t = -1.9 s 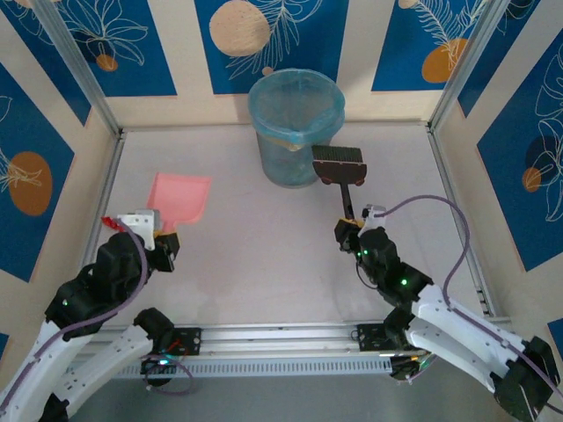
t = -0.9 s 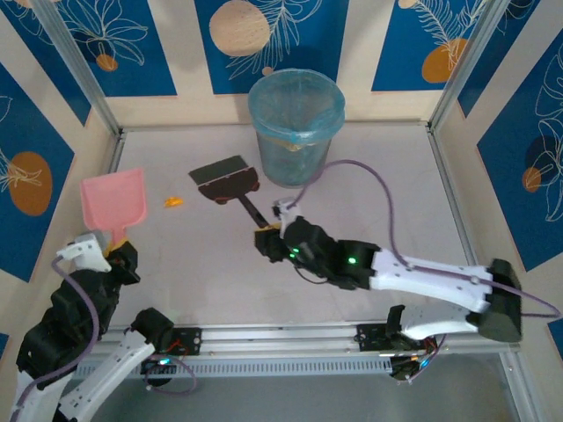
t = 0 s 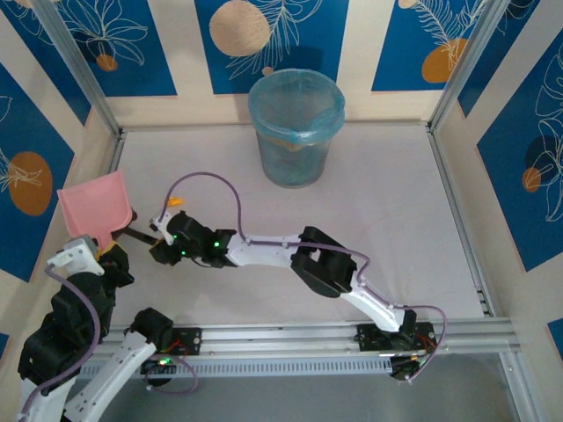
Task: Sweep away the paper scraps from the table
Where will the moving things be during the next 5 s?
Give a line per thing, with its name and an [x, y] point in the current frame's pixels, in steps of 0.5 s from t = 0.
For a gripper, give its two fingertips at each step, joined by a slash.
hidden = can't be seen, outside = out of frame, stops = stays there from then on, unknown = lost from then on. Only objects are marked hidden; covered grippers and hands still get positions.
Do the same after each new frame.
pink dustpan: [97, 209] [97, 209] [99, 208] [105, 206] [170, 208] [226, 226] [268, 255] [293, 267] [307, 261] [312, 255] [310, 253]
dark brown hand brush: [118, 223] [116, 224] [153, 226] [216, 213] [263, 215] [317, 218] [340, 219] [344, 214] [354, 212] [348, 216] [332, 232]
red paper scrap: hidden hidden hidden [210, 222] hidden [329, 219] [329, 219] [329, 219] [329, 219] [327, 223] [320, 236]
orange paper scrap: [173, 202] [173, 202] [173, 202] [219, 184] stops
robot's left gripper: [105, 246]/[114, 242] [106, 245]/[115, 241] [108, 243]/[117, 240] [112, 241]/[121, 238] [172, 231]/[179, 230] [203, 248]/[209, 248] [246, 270]/[253, 274] [269, 284]/[275, 288] [284, 272]/[290, 277] [288, 265]/[294, 270] [287, 266]/[293, 270]
robot's right gripper: [154, 249]/[160, 243] [150, 248]/[156, 242] [186, 251]/[193, 245] [240, 244]/[247, 240] [272, 254]/[280, 251] [328, 253]/[336, 255] [345, 249]/[352, 254] [347, 243]/[353, 249] [361, 237]/[368, 242] [356, 239]/[365, 241] [343, 260]/[352, 262]

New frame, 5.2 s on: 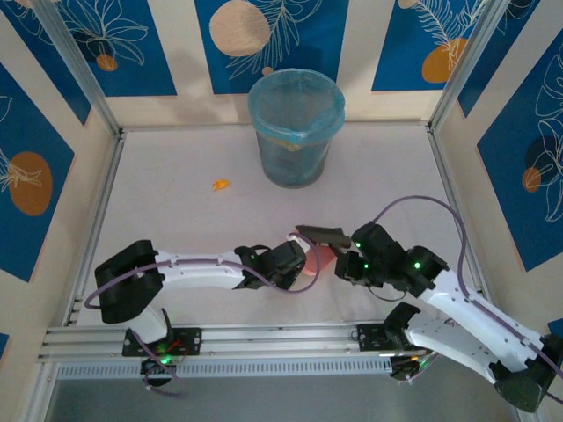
pink dustpan: [310, 253] [308, 252] [306, 249] [305, 248] [307, 242] [301, 224] [302, 155] [309, 102] [310, 93] [308, 85] [310, 81]
dark brown hand brush: [326, 240] [325, 242] [323, 240] [346, 218] [355, 207] [376, 199] [382, 196] [378, 199] [375, 199] stops
red paper scrap: [317, 243] [313, 241] [313, 243] [316, 243] [319, 237] [311, 227] [304, 166] [298, 108] [297, 99] hidden hidden
robot's left gripper: [287, 266]/[292, 270] [286, 266]/[292, 271] [284, 265]/[290, 270] [284, 265]/[290, 270] [283, 261]/[289, 266] [278, 248]/[284, 253] [279, 183]/[288, 186] [290, 116]/[297, 114] [301, 115]/[304, 109] [298, 107]/[299, 100] [300, 105]/[300, 98]
robot's right gripper: [339, 268]/[348, 271] [339, 269]/[345, 274] [334, 269]/[339, 274] [357, 259]/[362, 264] [356, 240]/[364, 245] [365, 232]/[374, 236] [371, 228]/[379, 232] [366, 231]/[375, 235] stops

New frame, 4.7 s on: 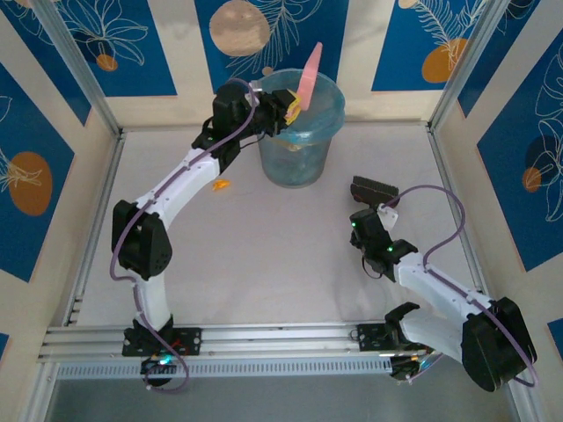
pink dustpan: [307, 81] [311, 82] [276, 166] [240, 250] [229, 250] [219, 246] [212, 242] [213, 242] [225, 248] [252, 258] [263, 260]
dark brown hand brush: [374, 199] [373, 200] [367, 201] [362, 202] [318, 228] [262, 207] [219, 176] [220, 187] [248, 206] [288, 217] [302, 221]
orange paper scrap: [221, 185] [221, 185] [221, 185] [221, 185] [221, 185] [221, 185] [221, 185] [227, 195] [243, 214] [258, 222] [267, 228]
robot's left gripper: [298, 106]/[299, 99] [300, 114]/[301, 108] [264, 222]/[269, 222] [222, 269]/[229, 271] [213, 268]/[220, 270] [204, 266]/[212, 267] [200, 264]/[208, 265] [199, 265]/[206, 265] [212, 268]/[219, 270] [243, 284]/[249, 289] [244, 278]/[250, 282]
robot's right gripper: [363, 229]/[371, 233] [363, 229]/[371, 233] [362, 229]/[370, 233] [355, 233]/[363, 237] [334, 270]/[342, 273] [270, 236]/[280, 235] [231, 194]/[240, 193] [228, 206]/[236, 205] [268, 246]/[276, 245] [313, 258]/[322, 259] [311, 251]/[320, 253]

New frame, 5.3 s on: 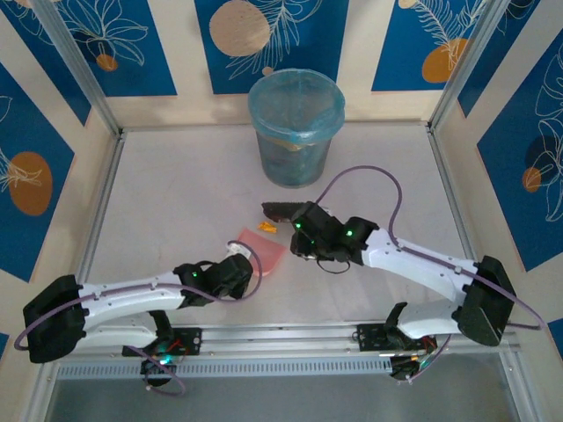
pink dustpan: [257, 253] [253, 251] [252, 251] [246, 248] [244, 244] [244, 241] [256, 209] [292, 143] [304, 103] [305, 87] [304, 98]
dark brown hand brush: [289, 217] [264, 240] [281, 234] [344, 206] [362, 198] [366, 196] [361, 196] [358, 195] [355, 195] stops
orange paper scrap: [267, 228] [261, 247] [257, 251] [251, 248] [249, 244] [249, 240] [252, 215] [278, 151] [291, 110] [293, 92] hidden
robot's left gripper: [237, 273]/[244, 276] [234, 271]/[241, 273] [234, 271]/[241, 273] [229, 270]/[236, 272] [226, 266]/[232, 269] [226, 264]/[233, 267] [235, 236]/[242, 239] [274, 173]/[282, 175] [291, 126]/[296, 121] [294, 109]/[297, 103] [296, 121]/[298, 114]
robot's right gripper: [297, 245]/[306, 246] [279, 264]/[289, 264] [293, 269]/[302, 270] [347, 245]/[356, 247] [372, 225]/[381, 229] [357, 227]/[365, 230] [351, 227]/[359, 230] [348, 224]/[357, 227] [347, 223]/[356, 226] stops

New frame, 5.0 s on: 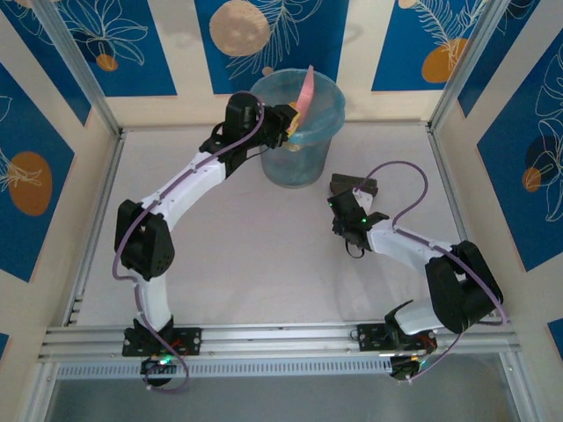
pink dustpan: [304, 98] [302, 85] [315, 90] [318, 151] [286, 230] [278, 259] [288, 251] [295, 245] stops
robot's left gripper: [296, 121]/[298, 114] [296, 110]/[297, 103] [303, 102]/[305, 95] [304, 192]/[309, 193] [257, 260]/[264, 264] [255, 275]/[261, 278] [271, 268]/[277, 272] [259, 259]/[284, 274] [220, 232]/[253, 239] [195, 202]/[233, 207] [154, 155]/[187, 143]
robot's right gripper: [345, 221]/[353, 224] [345, 221]/[353, 223] [344, 221]/[353, 223] [353, 222]/[361, 225] [347, 221]/[355, 225] [346, 222]/[354, 225] [347, 222]/[355, 225] [347, 222]/[355, 225] [347, 221]/[360, 227] [367, 218]/[383, 232] [368, 205]/[392, 226]

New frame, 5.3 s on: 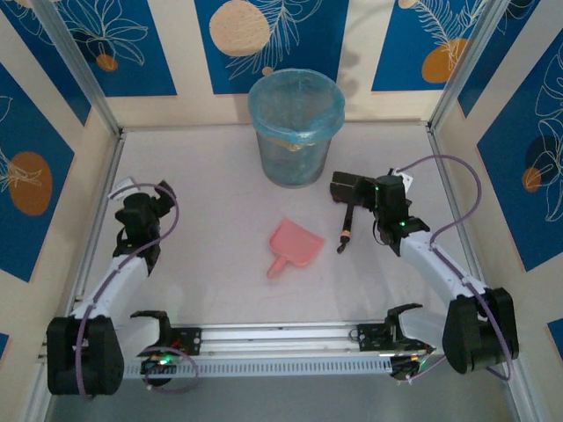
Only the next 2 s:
robot's left gripper: [131, 203]/[159, 185] [140, 204]/[168, 193] [161, 205]/[191, 203] [164, 200]/[195, 200] [164, 200]/[195, 201]
robot's right gripper: [365, 184]/[394, 198] [366, 198]/[395, 202] [357, 197]/[386, 197] [355, 201]/[385, 200] [362, 193]/[392, 195]

